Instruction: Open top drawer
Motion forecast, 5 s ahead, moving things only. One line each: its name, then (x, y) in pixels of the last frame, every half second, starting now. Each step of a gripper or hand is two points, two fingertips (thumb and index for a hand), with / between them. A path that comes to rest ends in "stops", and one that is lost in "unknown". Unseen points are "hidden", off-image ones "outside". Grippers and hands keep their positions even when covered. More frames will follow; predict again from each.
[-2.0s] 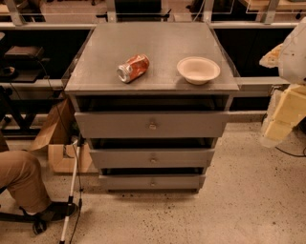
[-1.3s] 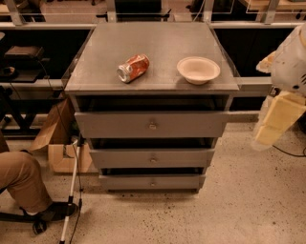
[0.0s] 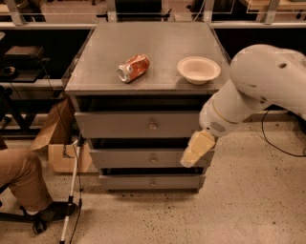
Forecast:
robot gripper with yellow fingers: (185, 164)/(203, 112) (177, 160)/(196, 112) (169, 157)/(188, 110) (158, 150)/(174, 104) (146, 144)/(160, 99) (139, 141)/(154, 101) (139, 138)/(154, 104) (138, 139)/(153, 108) (142, 136)/(153, 114) (146, 131)/(152, 119) (148, 130)/(153, 120)
seated person's hand: outside outside outside outside (7, 136)/(1, 142) (14, 152)/(4, 163) (15, 164)/(3, 177) (7, 173)/(0, 182) outside outside outside

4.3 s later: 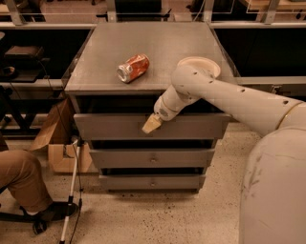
grey top drawer: (153, 118) (153, 119) (153, 121) (153, 122) (153, 122) (153, 123) (153, 124) (153, 125) (153, 126) (152, 128) (152, 130)
robot gripper with yellow fingers: (145, 132)/(152, 119) (148, 130)/(153, 120) (150, 129)/(154, 121) (152, 131)/(156, 121) (153, 139)/(161, 121) (154, 148)/(166, 121) (157, 154)/(170, 122) (160, 153)/(172, 126) (165, 147)/(171, 131) (168, 147)/(172, 133) (171, 147)/(172, 135)

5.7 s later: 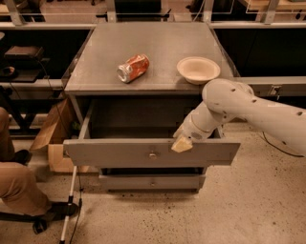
grey top drawer: (152, 133) (152, 134) (152, 135) (152, 136) (152, 136) (152, 138) (152, 140) (152, 146) (152, 150) stops
robot gripper with yellow fingers: (175, 150)/(174, 139) (176, 151)/(174, 140) (176, 153)/(175, 142) (181, 163)/(179, 142) (193, 187)/(190, 139) (202, 194)/(194, 146) (199, 190)/(195, 152) (199, 184)/(195, 164) (199, 186)/(194, 171) (199, 186)/(194, 171) (202, 192)/(195, 172)

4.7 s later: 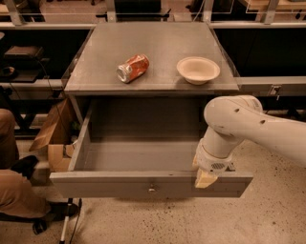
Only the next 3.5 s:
grey top drawer: (152, 150) (152, 151) (152, 152) (152, 154) (152, 156) stops
robot gripper with yellow fingers: (199, 187)/(195, 171) (203, 195)/(196, 173) (206, 203)/(197, 174) (208, 206)/(198, 177) (206, 200)/(199, 183) (206, 201)/(200, 184) (207, 202)/(200, 184) (210, 208)/(201, 183)

